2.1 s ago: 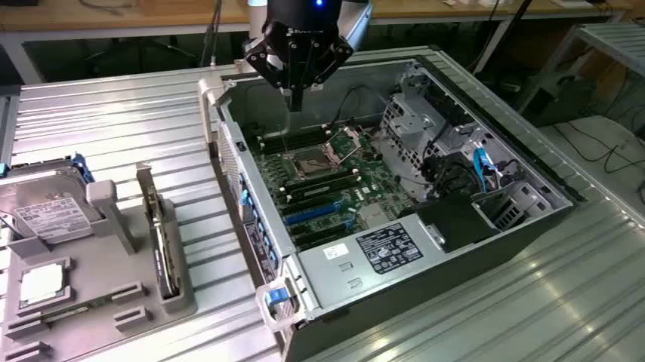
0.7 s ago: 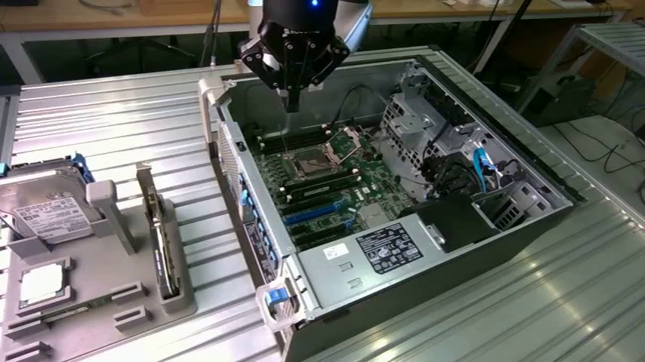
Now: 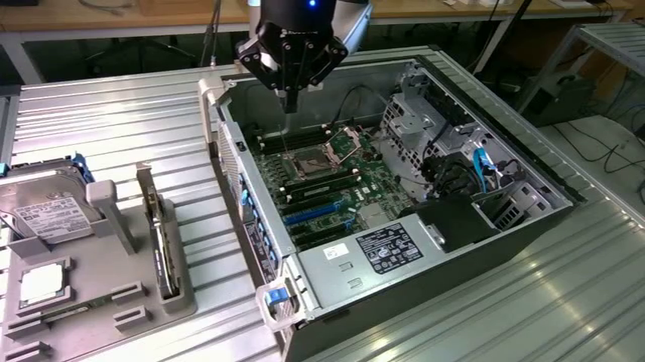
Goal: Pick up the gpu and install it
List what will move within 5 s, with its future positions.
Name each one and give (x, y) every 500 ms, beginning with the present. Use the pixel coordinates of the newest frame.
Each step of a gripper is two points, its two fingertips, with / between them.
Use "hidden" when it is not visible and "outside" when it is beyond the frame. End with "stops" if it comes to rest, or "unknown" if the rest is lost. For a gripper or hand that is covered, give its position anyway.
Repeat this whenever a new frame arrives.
gripper: (290, 109)/(290, 109) (288, 109)/(288, 109) (288, 109)/(287, 109) (286, 110)/(285, 110) (282, 111)/(282, 111) (279, 113)/(279, 113) (278, 118)/(278, 118) (277, 122)/(277, 122) (275, 126)/(274, 126) (271, 130)/(271, 130) (267, 133)/(266, 133)

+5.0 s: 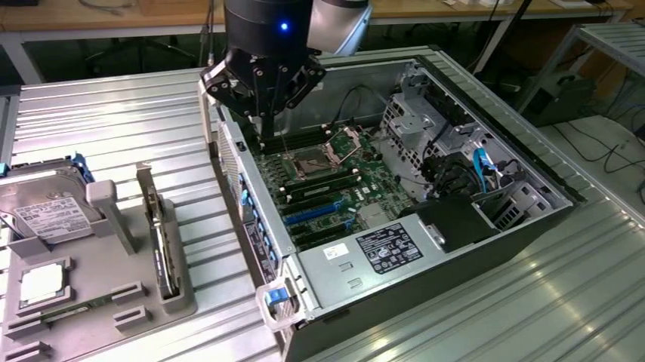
gripper: (267, 133)/(266, 133) (263, 137)/(262, 137) (260, 140)/(259, 140) (257, 144)/(256, 144) (254, 145)/(254, 146) (253, 146)/(253, 146) (253, 146)/(253, 146) (252, 146)/(252, 146) (247, 147)/(247, 147) (244, 148)/(244, 148) (242, 148)/(242, 148)

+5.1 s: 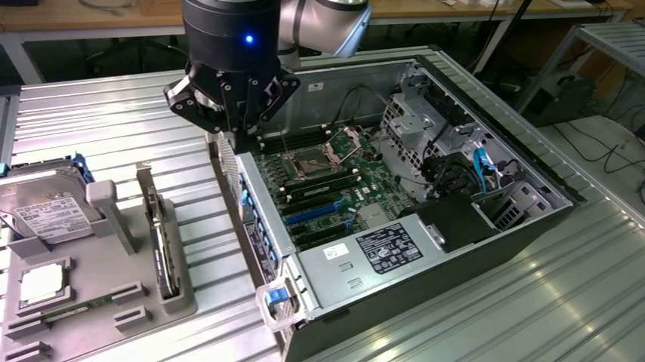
gripper: (241, 148)/(241, 149) (235, 150)/(235, 150) (232, 150)/(232, 151) (230, 151)/(230, 151) (227, 152)/(227, 152) (224, 153)/(223, 153) (220, 154)/(219, 154) (211, 155)/(210, 155) (206, 156)/(206, 157) (200, 158)/(199, 158) (194, 159)/(193, 159)

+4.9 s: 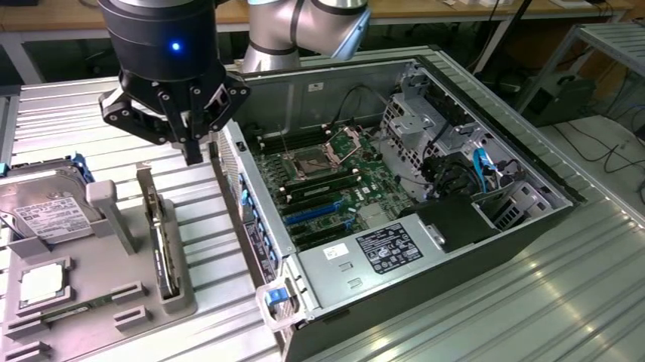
gripper: (195, 159)/(194, 159) (190, 160)/(189, 160) (184, 161)/(184, 161) (179, 162)/(179, 162) (173, 163)/(173, 163) (168, 164)/(168, 165) (163, 166)/(162, 166) (156, 167)/(156, 167) (151, 168)/(150, 168) (147, 169)/(146, 170) (140, 171)/(139, 171)

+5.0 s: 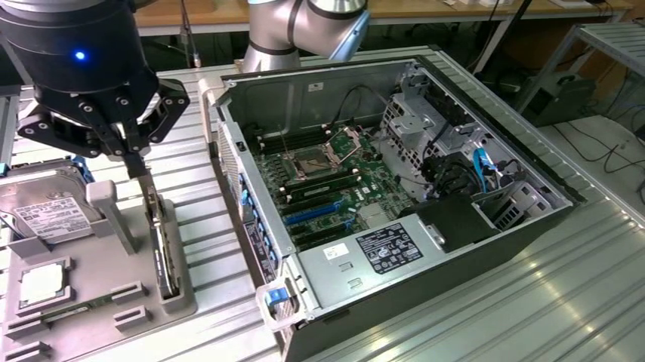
gripper: (140, 171)/(139, 171) (130, 173)/(130, 173) (123, 175)/(122, 175) (115, 176)/(114, 176) (114, 177)/(113, 177) (114, 177)/(113, 177) (115, 177)/(113, 177) (131, 172)/(96, 181) (145, 166)/(77, 183) (150, 165)/(70, 186) (154, 169)/(75, 191)

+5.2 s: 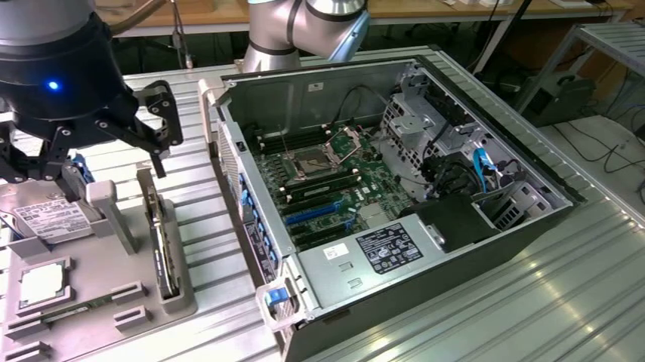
gripper: (156, 172)/(79, 194) (160, 179)/(85, 200) (162, 184)/(88, 205) (163, 189)/(91, 210) (165, 194)/(94, 214) (166, 198)/(97, 219) (168, 202)/(100, 223) (173, 205)/(107, 225) (175, 207)/(109, 227) (176, 210)/(111, 232) (177, 214)/(114, 236)

